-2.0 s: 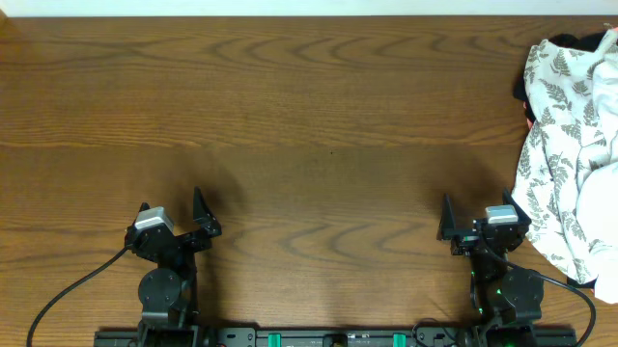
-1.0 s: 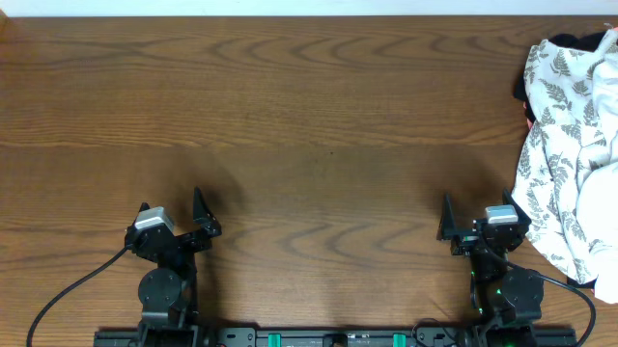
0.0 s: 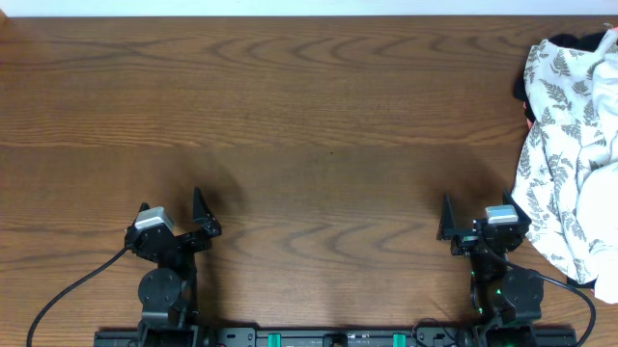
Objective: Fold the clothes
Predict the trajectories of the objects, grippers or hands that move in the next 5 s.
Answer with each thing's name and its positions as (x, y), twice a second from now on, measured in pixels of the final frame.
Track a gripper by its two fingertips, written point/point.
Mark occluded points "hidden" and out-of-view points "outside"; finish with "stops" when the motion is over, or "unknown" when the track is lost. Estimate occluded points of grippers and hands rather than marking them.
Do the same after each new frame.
robot's right gripper: (446, 196)/(501, 190) (446, 196)/(501, 190) (445, 196)/(500, 190) (445, 194)/(499, 187) (479, 164)/(541, 165) (465, 141)/(519, 143) (509, 152)/(554, 171) (581, 189)/(601, 216) (615, 214)/outside outside (614, 221)/(616, 245)

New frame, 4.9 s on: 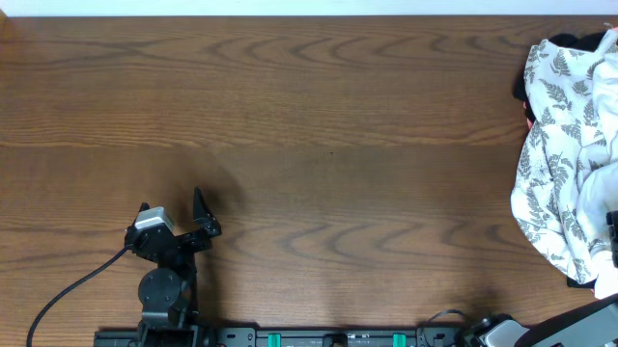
white t-shirt: (604, 198) (604, 198) (603, 196) (597, 169) (546, 137) (483, 118) (408, 120) (370, 122) (356, 123) stops
robot's left gripper: (145, 207)/(194, 194) (145, 207)/(194, 194) (145, 207)/(194, 194) (145, 207)/(194, 194) (145, 207)/(194, 194) (145, 207)/(194, 194) (145, 207)/(194, 194) (145, 207)/(194, 194) (145, 207)/(194, 194) (144, 207)/(193, 193) (187, 205)/(233, 205)
robot's right gripper: outside (609, 224)/(610, 234) (610, 222)/(610, 222) (573, 125)/(573, 125) (444, 62)/(444, 62) (322, 69)/(322, 69) (256, 77)/(256, 77) (214, 79)/(229, 71) (219, 96)/(255, 78) (388, 103)/(434, 101) (442, 119)/(490, 126)

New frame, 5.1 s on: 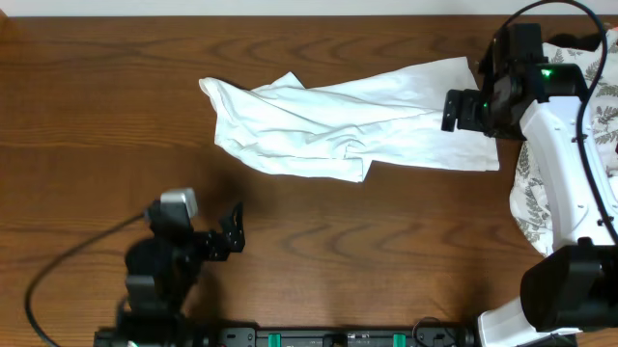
robot's left gripper: (192, 204)/(238, 205) (233, 162)/(275, 158) (271, 181)/(296, 171) (298, 174)/(322, 162) (302, 178)/(323, 167) (305, 178)/(322, 167) (313, 171)/(314, 171) (313, 164)/(314, 163) (311, 167)/(311, 167) (309, 169)/(310, 169) (309, 162)/(310, 162)
robot's right gripper: (446, 119)/(494, 127) (448, 125)/(496, 131) (448, 119)/(495, 124) (446, 118)/(493, 123) (442, 126)/(487, 130) (442, 121)/(488, 125) (442, 120)/(488, 124) (442, 120)/(489, 125) (456, 131)/(497, 138) (480, 132)/(509, 140) (476, 127)/(500, 133)

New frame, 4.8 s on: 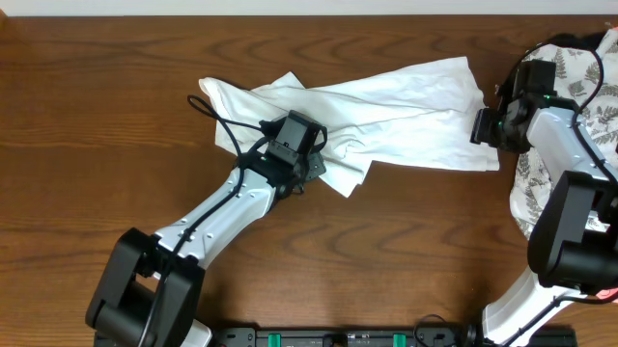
white t-shirt: (352, 125) (352, 126) (352, 126) (351, 127) (350, 128) (349, 129) (349, 129) (349, 129) (349, 129) (345, 130) (340, 132)
robot's left gripper: (310, 162)/(311, 162) (309, 164)/(310, 164) (308, 165)/(309, 164) (303, 168)/(304, 168) (283, 181)/(284, 181) (272, 191)/(297, 185) (276, 196)/(305, 187) (271, 196)/(299, 185) (279, 188)/(301, 178) (283, 188)/(284, 187) (231, 171)/(233, 171)
robot's right gripper: (474, 133)/(500, 139) (468, 130)/(491, 135) (472, 127)/(483, 129) (479, 124)/(479, 124) (479, 133)/(479, 133) (478, 133)/(478, 133) (478, 133)/(478, 133) (478, 133)/(478, 133) (478, 133)/(478, 133) (481, 126)/(481, 126) (481, 127)/(481, 127)

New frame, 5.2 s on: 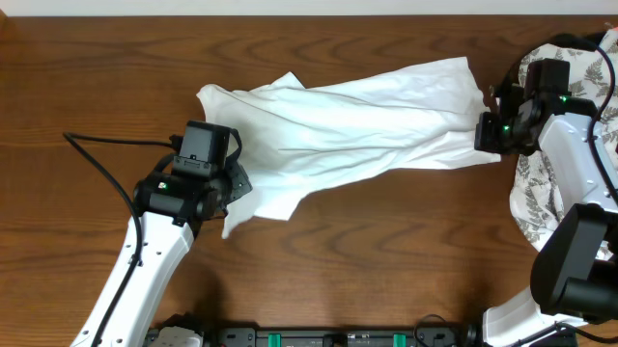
white t-shirt: (339, 133) (337, 139) (339, 143) (340, 147) (340, 148) (340, 148) (340, 149) (338, 150) (337, 151) (336, 153) (334, 156)
robot's left gripper: (230, 182)/(231, 181) (227, 194)/(229, 193) (225, 201)/(228, 199) (232, 206)/(235, 204) (227, 240)/(249, 231) (226, 252)/(256, 239) (242, 249)/(243, 248) (240, 250)/(241, 250) (251, 253)/(252, 253) (254, 256)/(255, 256) (248, 266)/(249, 265)
robot's right gripper: (479, 139)/(479, 139) (474, 163)/(474, 163) (475, 183)/(475, 183) (481, 194)/(481, 194) (482, 189)/(482, 189) stops

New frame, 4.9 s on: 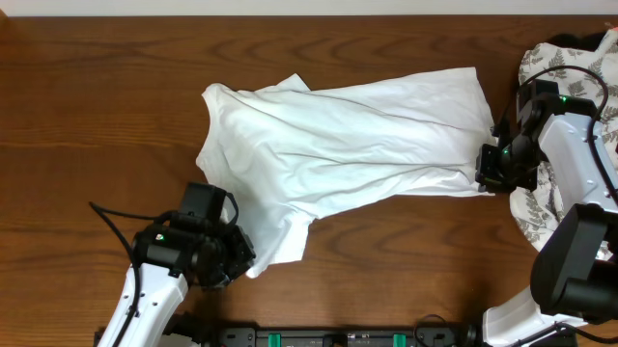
robot's left gripper: (250, 263)/(251, 262) (243, 273)/(244, 272) (233, 285)/(251, 271) (231, 257)/(246, 249) (235, 236)/(235, 235) (225, 231)/(226, 231) (219, 221)/(220, 220) (219, 220)/(219, 220) (230, 215)/(231, 215) (233, 212)/(234, 212) (235, 213)/(236, 212)

